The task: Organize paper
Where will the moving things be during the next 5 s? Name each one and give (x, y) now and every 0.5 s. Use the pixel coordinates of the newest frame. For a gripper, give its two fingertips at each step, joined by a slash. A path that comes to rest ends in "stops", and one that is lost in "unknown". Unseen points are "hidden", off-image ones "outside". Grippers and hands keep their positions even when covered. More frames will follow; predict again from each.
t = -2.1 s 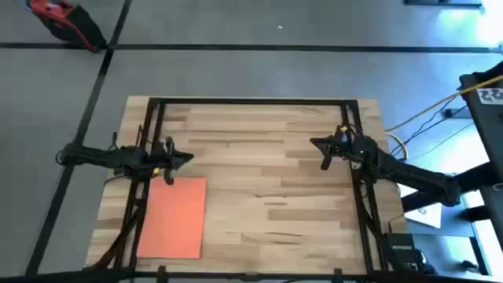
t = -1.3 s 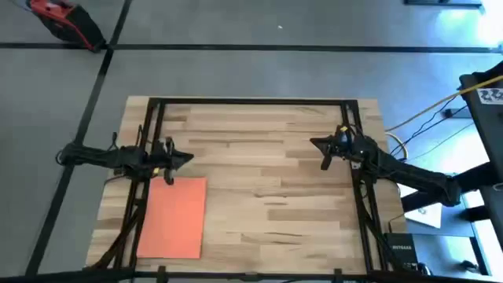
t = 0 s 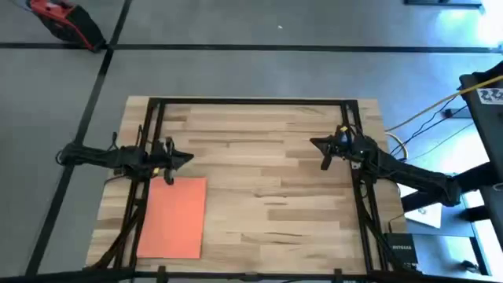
left gripper: (193, 156)/(193, 155) (193, 156)/(193, 155) (193, 156)/(193, 155) (193, 156)/(193, 154) (194, 153)/(194, 151) (194, 148)/(194, 146) (193, 155)/(194, 154) (192, 166)/(194, 165) (191, 176)/(194, 176) (190, 181)/(197, 182) (187, 183)/(201, 185)

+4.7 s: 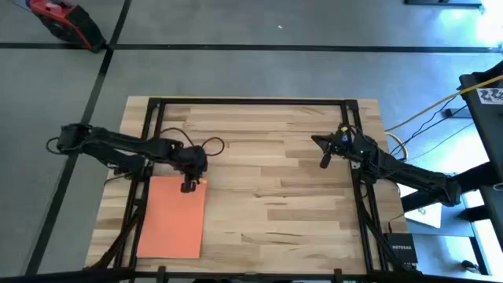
orange paper sheet: (173, 217) (173, 217) (174, 216) (174, 215) (174, 215) (174, 215) (174, 215) (175, 215) (185, 207) (202, 194) (209, 189)
left gripper: (188, 182)/(200, 184) (187, 183)/(202, 185) (189, 182)/(204, 184) (190, 181)/(206, 183) (191, 178)/(207, 181) (191, 176)/(206, 179) (193, 175)/(207, 179) (195, 176)/(209, 179) (205, 170)/(220, 172) (221, 161)/(236, 162) (237, 151)/(253, 151)

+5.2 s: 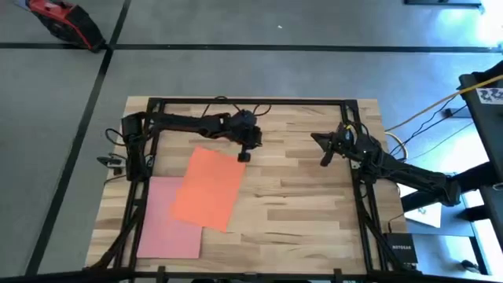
orange paper sheet: (209, 189) (209, 189) (209, 189) (209, 189) (210, 188) (211, 187) (214, 187) (218, 186) (226, 183) (230, 180) (230, 180)
left gripper: (244, 146)/(260, 146) (234, 164)/(249, 168) (226, 174)/(242, 178) (223, 181)/(239, 185) (228, 175)/(244, 178) (238, 170)/(254, 172) (234, 176)/(250, 178) (230, 182)/(245, 185) (236, 175)/(252, 177) (238, 173)/(254, 176) (229, 186)/(245, 189)

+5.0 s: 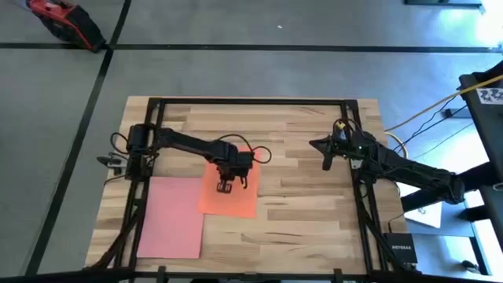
orange paper sheet: (230, 180) (250, 175) (251, 175) (251, 175) (251, 175) (251, 175) (257, 171) (273, 162) (288, 151) (298, 146) (301, 145)
left gripper: (229, 186)/(245, 189) (240, 178)/(256, 180) (248, 163)/(263, 164) (254, 155)/(259, 153) (247, 149)/(247, 147) (239, 143)/(239, 141) stops
right gripper: (309, 141)/(309, 143) (310, 140)/(310, 141) (309, 139)/(309, 141) (293, 145)/(293, 147) (269, 161)/(270, 164) (264, 172)/(267, 174) (267, 174)/(270, 175) (280, 166)/(283, 167) (294, 157)/(297, 158) (303, 151)/(306, 151) (300, 152)/(302, 154)

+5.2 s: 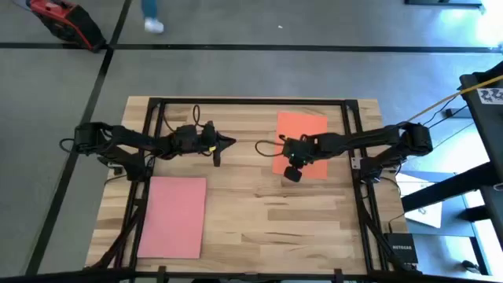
orange paper sheet: (301, 145) (302, 144) (315, 142) (318, 140) stops
right gripper: (296, 155)/(298, 156) (304, 165)/(307, 167) (314, 163)/(316, 164) (317, 160)/(319, 162) (316, 159)/(318, 160) (309, 149)/(312, 150) (308, 129)/(310, 130) (307, 130)/(310, 131) (307, 130)/(310, 131) (308, 130)/(310, 132) (303, 131)/(305, 133)

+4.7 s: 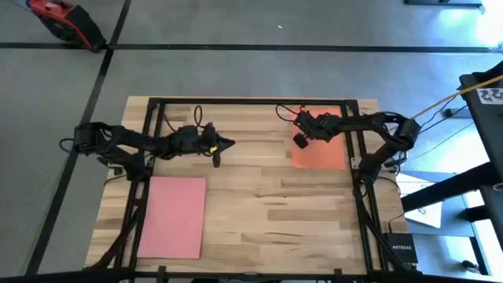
pink paper sheet: (173, 217) (173, 217) (173, 217) (173, 217) (173, 217) (173, 217) (173, 217) (173, 217) (173, 218) (179, 216) (195, 214)
left gripper: (235, 143)/(235, 141) (234, 145)/(234, 143) (225, 134)/(225, 131) (218, 134)/(218, 132) (213, 135)/(213, 133) stops
right gripper: (308, 130)/(310, 132) (299, 131)/(302, 134) (266, 155)/(267, 158) (239, 161)/(238, 168) (223, 169)/(221, 176) (215, 173)/(213, 179) (211, 174)/(209, 180) (207, 174)/(204, 181) (204, 176)/(202, 180) (207, 175)/(206, 179) (216, 171)/(216, 174)

